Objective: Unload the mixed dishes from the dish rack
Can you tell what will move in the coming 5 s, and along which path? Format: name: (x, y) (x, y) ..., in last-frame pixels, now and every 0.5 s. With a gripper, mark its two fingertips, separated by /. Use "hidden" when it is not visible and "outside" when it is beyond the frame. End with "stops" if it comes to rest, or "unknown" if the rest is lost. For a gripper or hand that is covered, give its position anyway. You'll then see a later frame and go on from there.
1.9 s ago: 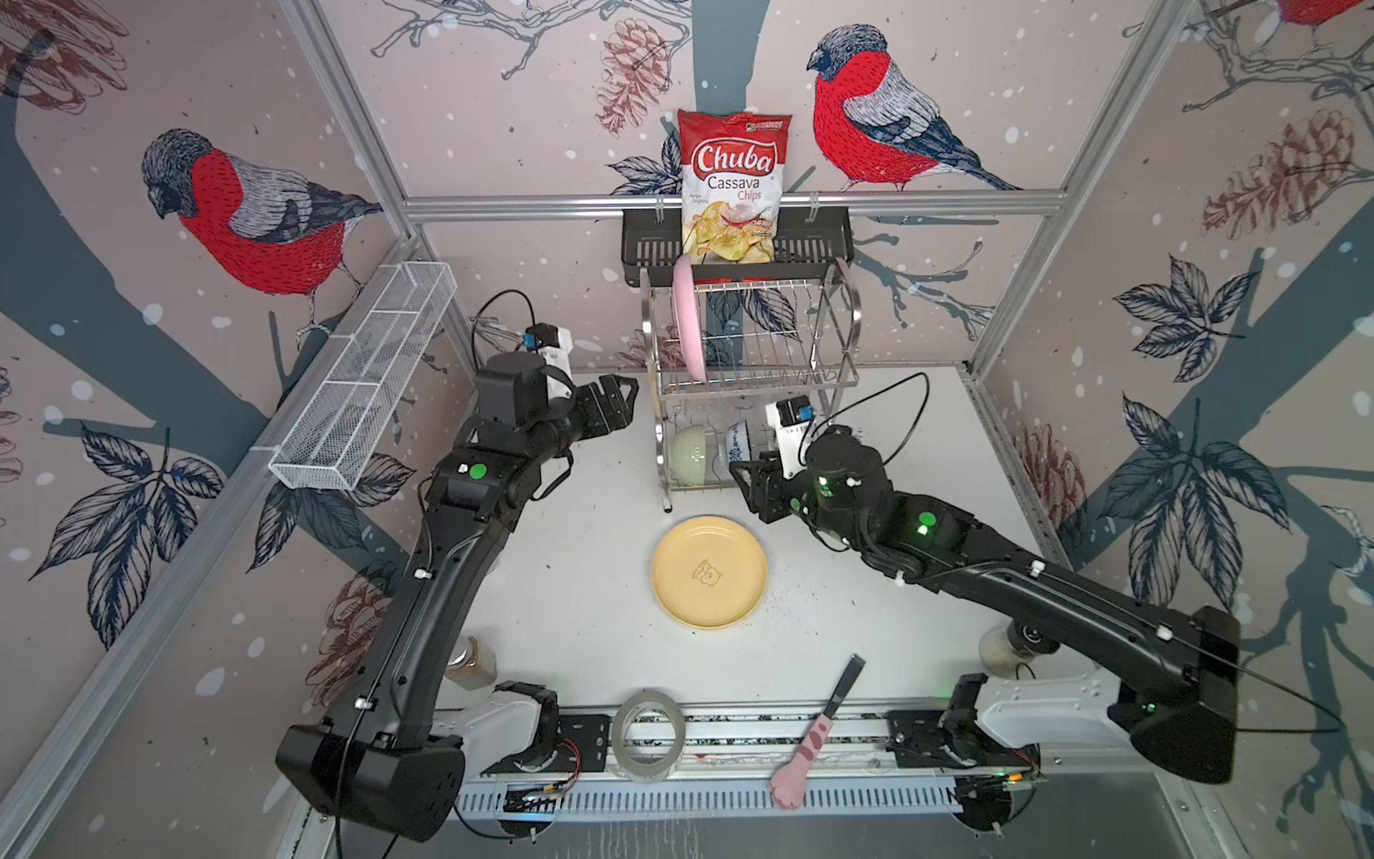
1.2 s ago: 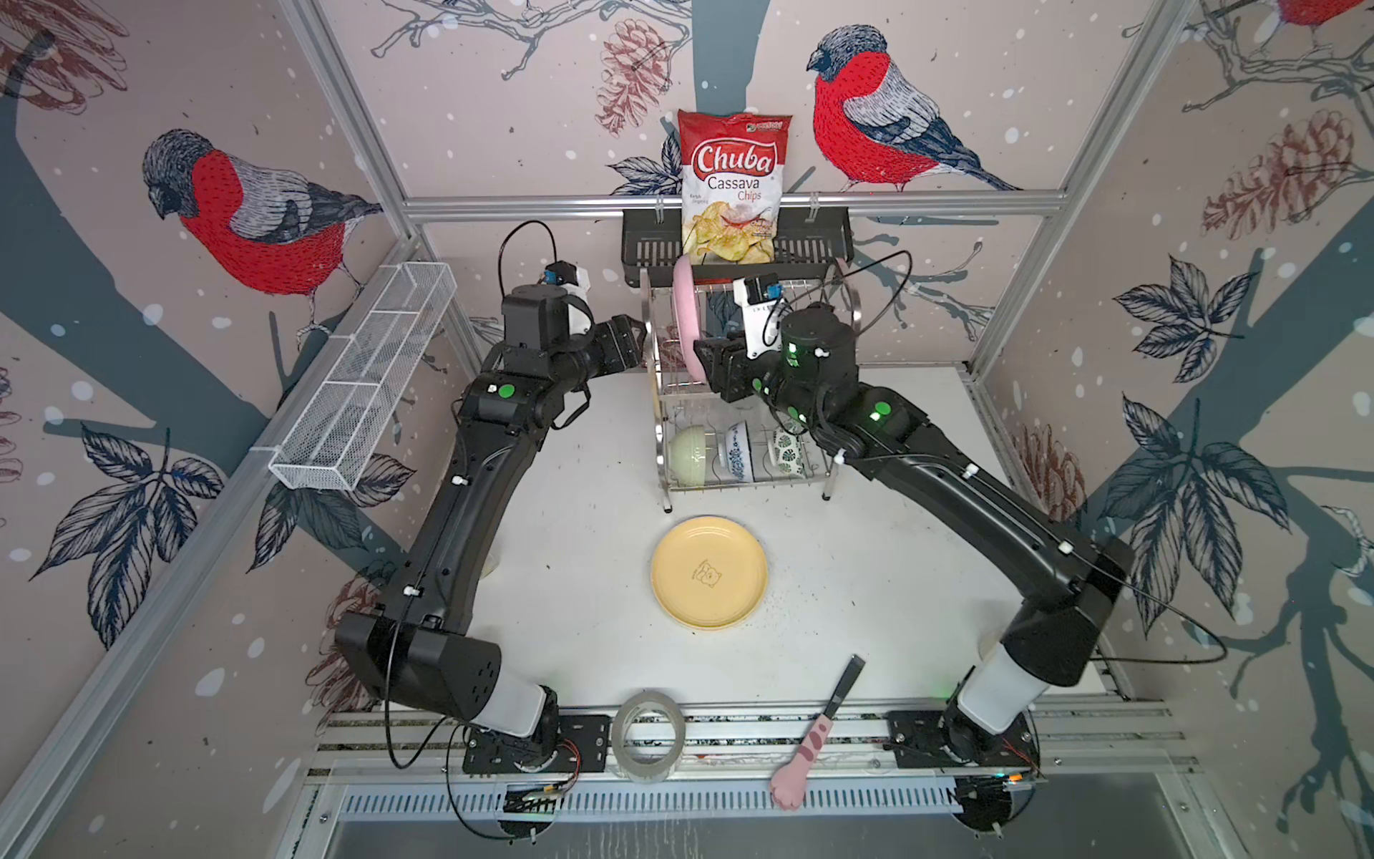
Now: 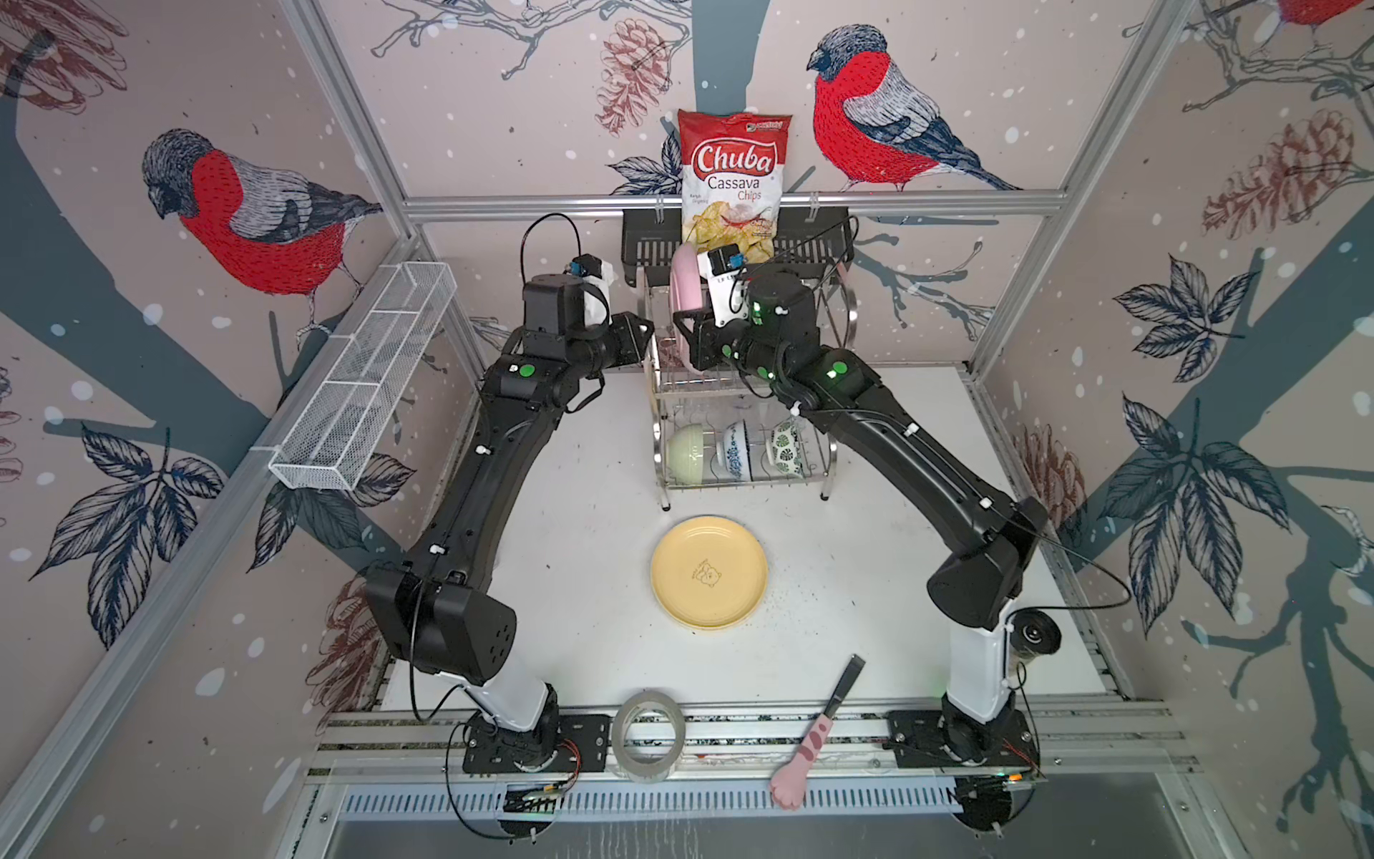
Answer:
pink plate: (687, 305) (679, 339) (681, 420) (675, 481) (668, 490) (671, 490) (674, 492) (677, 493) (687, 504) (700, 522) (711, 543)
robot's left gripper: (639, 328)/(650, 326) (600, 327)/(637, 319) (566, 355)/(622, 342) (588, 452)/(639, 443) (626, 480)/(634, 478) (632, 479)/(638, 477) (638, 475)/(644, 473) (645, 473)/(651, 472) (646, 477)/(652, 475) (637, 480)/(670, 472) (624, 478)/(663, 469)
robot's right gripper: (674, 316)/(682, 313) (680, 331)/(688, 327) (671, 492)/(678, 483) (658, 536)/(662, 528) (647, 540)/(650, 532) (627, 554)/(649, 519) (691, 505)/(712, 483) (737, 493)/(755, 488) (731, 492)/(734, 492) (751, 514)/(755, 513) (762, 535)/(765, 535)

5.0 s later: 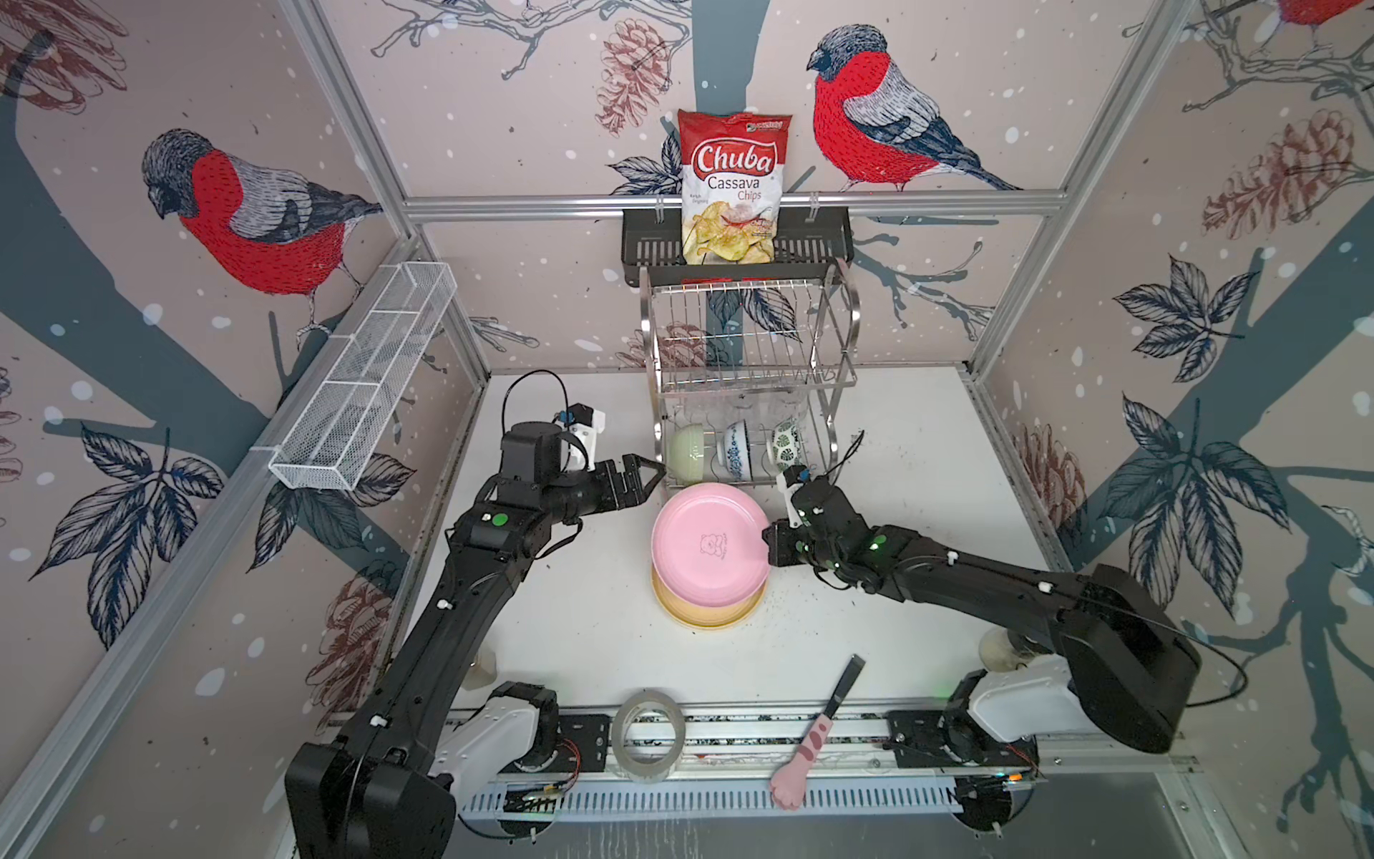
pink plate: (711, 543) (708, 554) (708, 563) (702, 564) (697, 564) (705, 569) stops
robot's left gripper: (624, 478)/(663, 469) (622, 479)/(662, 470) (618, 498)/(659, 487) (621, 525)/(660, 510) (618, 526)/(658, 513) (633, 532)/(674, 521) (628, 510)/(669, 499) (636, 484)/(671, 474) (639, 462)/(667, 454) (650, 460)/(664, 456) (652, 460)/(663, 457)
robot's right gripper: (762, 535)/(765, 535) (758, 544)/(762, 543) (756, 554)/(760, 553) (748, 559)/(758, 558) (747, 540)/(769, 540) (760, 559)/(783, 559) (780, 512)/(799, 513) (805, 469)/(821, 468) (795, 447)/(810, 446) (787, 443)/(800, 442) (783, 437)/(795, 436)

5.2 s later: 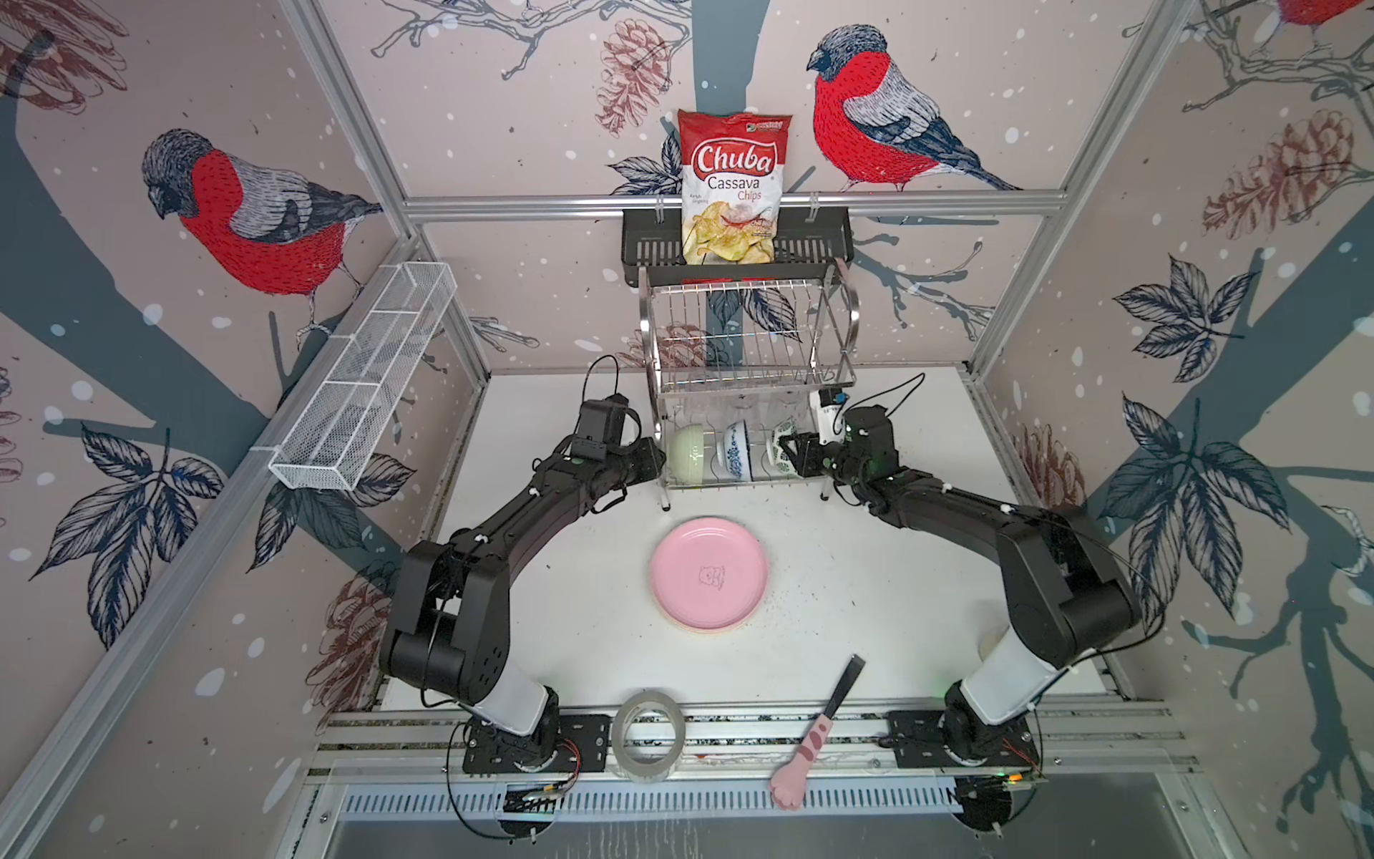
green leaf-patterned bowl: (784, 451) (784, 451) (785, 450) (787, 448) (791, 448) (804, 457) (809, 483) (816, 518) (816, 552) stops
robot's left gripper: (653, 460)/(663, 457) (654, 462)/(665, 459) (655, 464)/(666, 461) (656, 464)/(666, 461) (654, 465)/(665, 462) (649, 465)/(659, 462) (641, 472)/(652, 469) (631, 487)/(643, 484) (628, 499)/(641, 496) stops
robot's right gripper: (780, 441)/(791, 440) (774, 444)/(779, 444) (773, 443)/(775, 443) (774, 442)/(775, 442) (785, 437)/(787, 438) (795, 445)/(797, 446) (795, 475)/(798, 476) (799, 517)/(803, 517) (794, 561)/(799, 560) (793, 567)/(798, 565) (790, 582)/(803, 576)

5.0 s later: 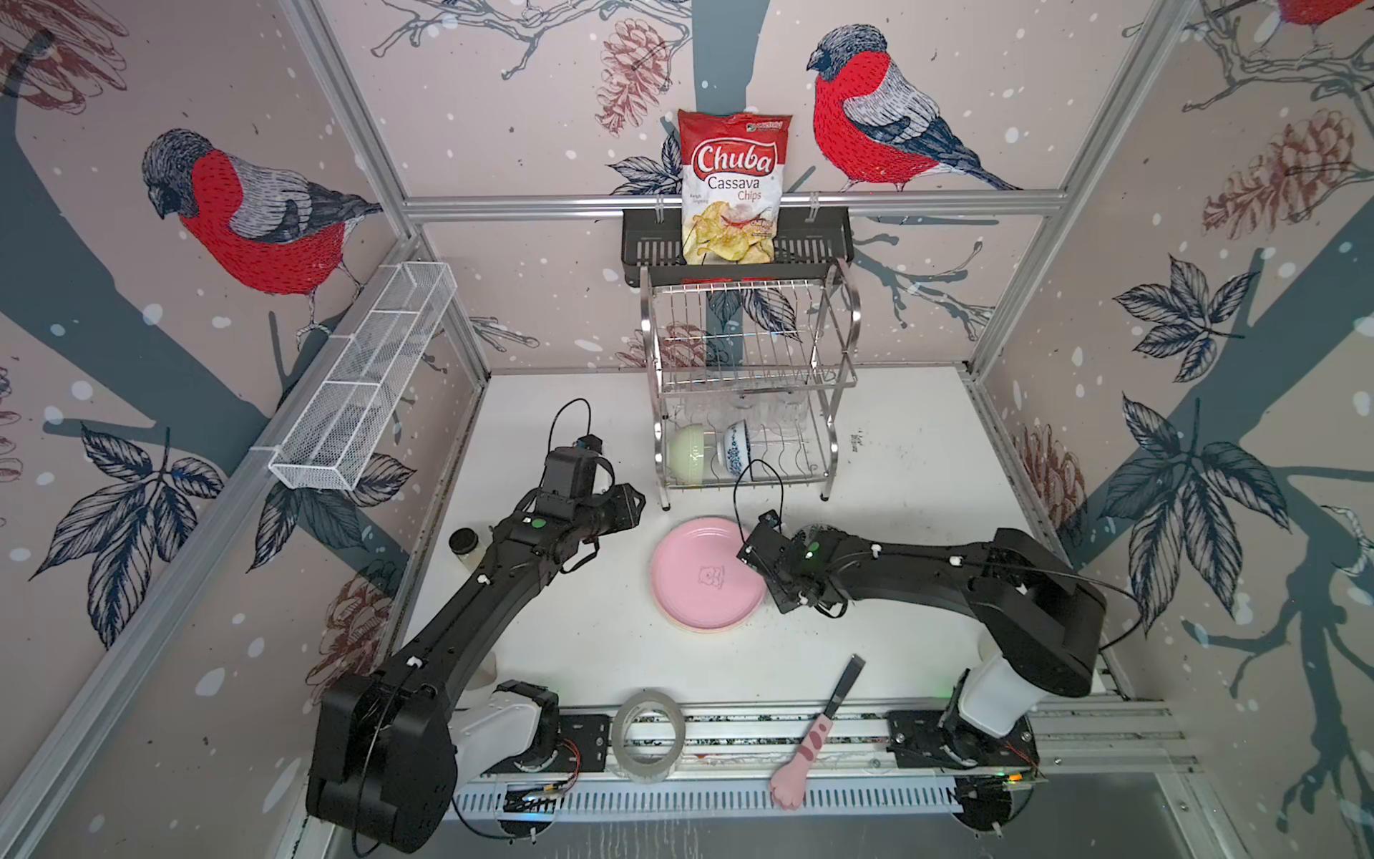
robot's left gripper: (627, 504)/(644, 500) (627, 500)/(648, 495) (634, 479)/(656, 474) (644, 458)/(664, 452) (651, 450)/(666, 446) stops
robot's right gripper: (791, 581)/(803, 575) (779, 567)/(798, 560) (777, 506)/(794, 503) (755, 458)/(769, 454) (740, 443)/(751, 441) (728, 452)/(736, 451) (724, 455)/(729, 454) (729, 451)/(732, 450) (733, 444)/(734, 444) (735, 446)/(736, 446) (720, 464)/(729, 459)

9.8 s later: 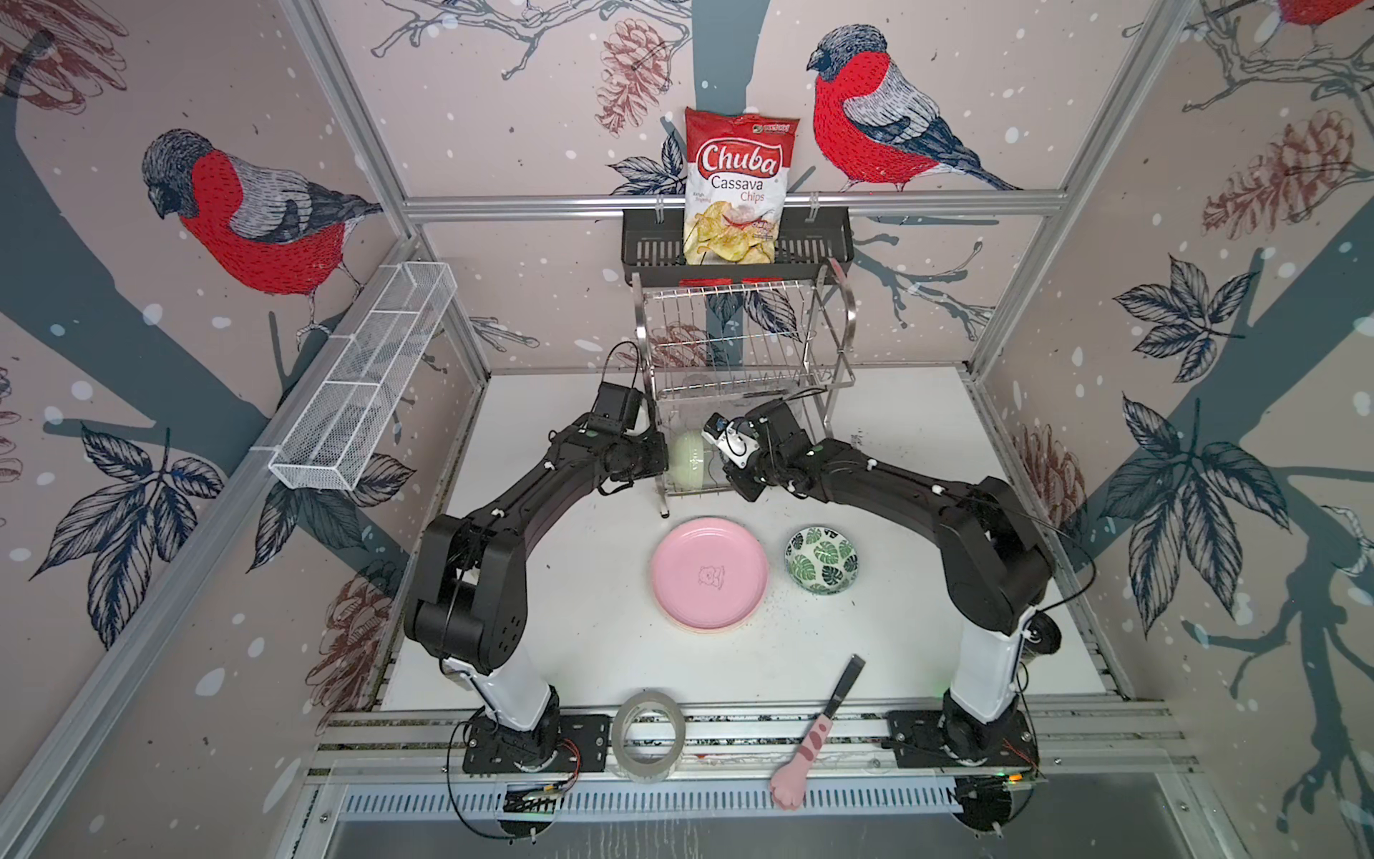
blue and white patterned bowl: (734, 453) (743, 460) (721, 503) (702, 539) (693, 549) (699, 548) (695, 549) (689, 553) (703, 551) (759, 538) (792, 530)
robot's left gripper: (661, 461)/(668, 459) (658, 457)/(674, 453) (643, 458)/(669, 452) (644, 492)/(684, 487) (662, 543)/(674, 544) (668, 550)/(673, 550) (671, 542)/(675, 542) (666, 542)/(670, 543) (654, 548)/(659, 549) (649, 523)/(683, 528) (644, 516)/(680, 522)
robot's right gripper: (723, 471)/(726, 467) (723, 480)/(726, 476) (706, 529)/(709, 524) (682, 586)/(684, 580) (668, 596)/(670, 590) (668, 603)/(674, 579) (695, 556)/(709, 532) (697, 522)/(712, 508) (691, 539)/(695, 535) (749, 530)/(753, 528) (832, 530)/(837, 530)

